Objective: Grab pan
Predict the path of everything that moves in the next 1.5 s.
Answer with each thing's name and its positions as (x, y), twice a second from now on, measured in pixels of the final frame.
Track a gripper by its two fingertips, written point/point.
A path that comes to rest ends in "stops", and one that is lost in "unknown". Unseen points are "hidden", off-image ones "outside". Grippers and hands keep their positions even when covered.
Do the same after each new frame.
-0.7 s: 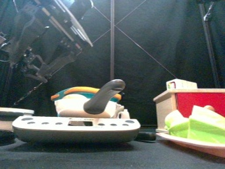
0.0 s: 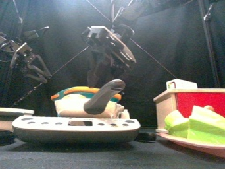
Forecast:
robot's right gripper: (91, 77)/(106, 86) (103, 92)/(117, 97) (102, 100)/(115, 103) (106, 106)/(113, 107)

